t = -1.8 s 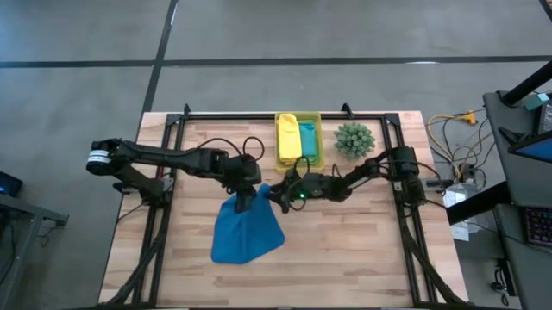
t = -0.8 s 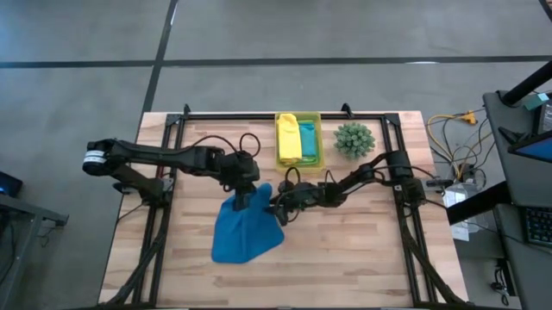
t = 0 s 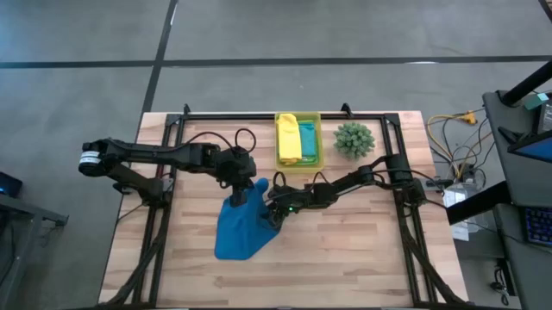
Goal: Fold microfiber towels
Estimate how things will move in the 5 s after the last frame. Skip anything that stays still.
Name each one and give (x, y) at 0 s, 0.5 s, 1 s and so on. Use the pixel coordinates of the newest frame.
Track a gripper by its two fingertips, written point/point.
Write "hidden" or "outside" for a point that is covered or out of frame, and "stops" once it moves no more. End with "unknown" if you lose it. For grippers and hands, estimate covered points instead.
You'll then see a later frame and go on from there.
blue microfiber towel: (245, 223) (246, 224) (247, 224) (258, 227) (270, 230) stops
robot's left gripper: (254, 185)/(254, 185) (249, 186)/(249, 186) (249, 186)/(249, 186) (252, 186)/(252, 186) (263, 223)/(263, 223) (260, 226)/(259, 235) (267, 215)/(265, 227) (266, 216)/(266, 227) (263, 222)/(263, 223) (267, 220)/(267, 222) (267, 217)/(265, 225)
robot's right gripper: (265, 225)/(269, 218) (275, 241)/(280, 234) (283, 242)/(283, 242) (308, 230)/(308, 230) (321, 226)/(321, 226) stops

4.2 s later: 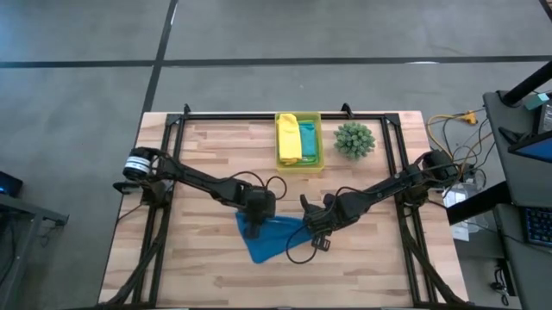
blue microfiber towel: (270, 233) (270, 233) (271, 233) (271, 233) (280, 221) (285, 172) (281, 202) (289, 280) (287, 270) (287, 257) (287, 253)
robot's left gripper: (265, 221)/(265, 221) (267, 218)/(266, 224) (264, 217)/(263, 224) (266, 219)/(266, 219) (257, 200)/(257, 200) (259, 158)/(259, 158) (249, 199)/(249, 199) (255, 263)/(255, 263) (260, 259)/(260, 259) (265, 243)/(266, 248) (277, 243)/(276, 255)
robot's right gripper: (319, 228)/(319, 228) (318, 228)/(318, 228) (318, 228)/(318, 228) (318, 228)/(318, 228) (321, 211)/(321, 211) (325, 176)/(325, 176) (323, 209)/(323, 209) (336, 269)/(336, 269) (319, 248)/(319, 248) (317, 226)/(317, 226) (316, 219)/(316, 219)

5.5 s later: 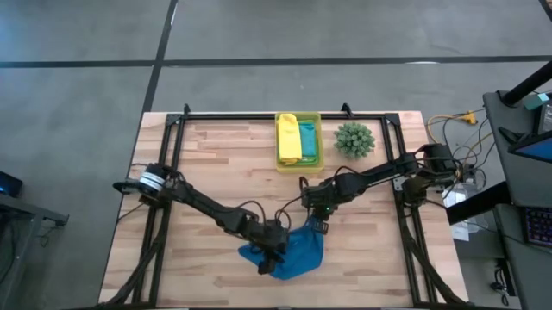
blue microfiber towel: (287, 252) (286, 251) (283, 249) (277, 239) (281, 223) (279, 255) (285, 253) (281, 242) (278, 231) (276, 219) (275, 217)
robot's left gripper: (285, 254)/(284, 261) (283, 257)/(283, 259) (278, 248)/(278, 248) (265, 225)/(265, 225) (252, 218)/(252, 218) (252, 250)/(252, 250) (253, 232)/(253, 232) (249, 205)/(249, 205) (249, 190)/(249, 190) (235, 175)/(239, 183) (257, 210)/(257, 216)
robot's right gripper: (315, 217)/(315, 217) (315, 217)/(315, 217) (315, 217)/(315, 217) (316, 216)/(316, 216) (322, 228)/(322, 228) (332, 252)/(332, 252) (320, 225)/(320, 225) (309, 204)/(309, 204) (306, 191)/(306, 191) (303, 191)/(305, 185) (303, 232)/(305, 227)

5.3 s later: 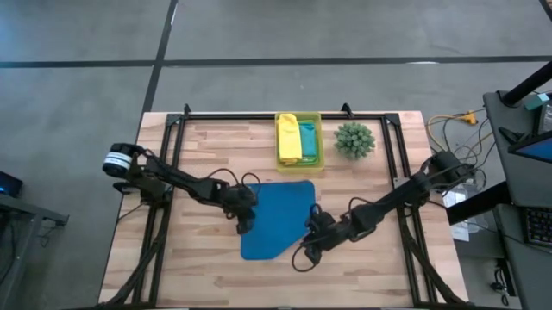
blue microfiber towel: (275, 217) (273, 216) (271, 211) (268, 207) stops
robot's right gripper: (301, 244)/(303, 240) (296, 245)/(298, 239) (294, 233)/(296, 230) (279, 199)/(279, 198) (280, 210)/(280, 210) (274, 218)/(274, 218) (262, 204)/(262, 204) (276, 204)/(277, 203) (274, 203)/(277, 199) (275, 206)/(274, 202) (273, 203)/(272, 199)

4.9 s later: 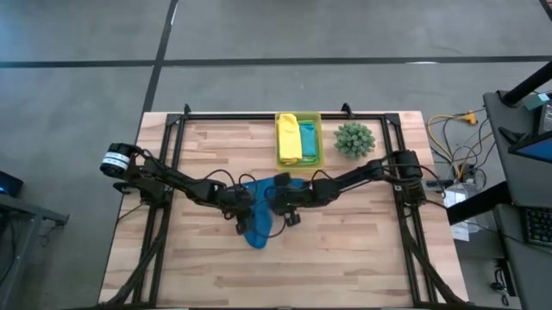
blue microfiber towel: (266, 204) (266, 204) (267, 204) (272, 215) (275, 220) (278, 226) (283, 234) (285, 237) (285, 236) (283, 232) (283, 230)
robot's left gripper: (253, 215)/(253, 216) (253, 215)/(253, 216) (253, 215)/(253, 216) (253, 215)/(253, 216) (253, 215)/(253, 216) (253, 215)/(253, 216) (257, 212)/(258, 212) (254, 234)/(254, 234) (250, 247)/(250, 247) (255, 235)/(255, 235) (262, 210)/(262, 210)
robot's right gripper: (274, 203)/(273, 198) (272, 204)/(271, 201) (278, 200)/(278, 200) (288, 217)/(288, 217) (296, 241)/(296, 241) (312, 267)/(312, 267) (313, 277)/(312, 273) (304, 226)/(304, 226) (309, 208)/(309, 208) (305, 222)/(305, 222) (301, 259)/(301, 259)

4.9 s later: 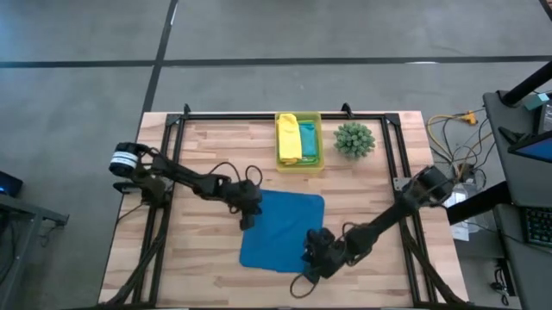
robot's left gripper: (261, 213)/(261, 213) (260, 209)/(260, 209) (259, 217)/(259, 217) (240, 255)/(240, 255) (242, 264)/(242, 265) (246, 254)/(244, 265) (244, 257)/(241, 266) (242, 258)/(241, 261) stops
robot's right gripper: (302, 257)/(302, 257) (309, 258)/(309, 258) (314, 254)/(314, 254) (316, 272)/(316, 272) (317, 276)/(317, 269) (316, 277)/(316, 267) (314, 279)/(314, 271) (315, 279)/(315, 269) (314, 279)/(314, 268) (314, 275)/(314, 268) (319, 272)/(319, 272)

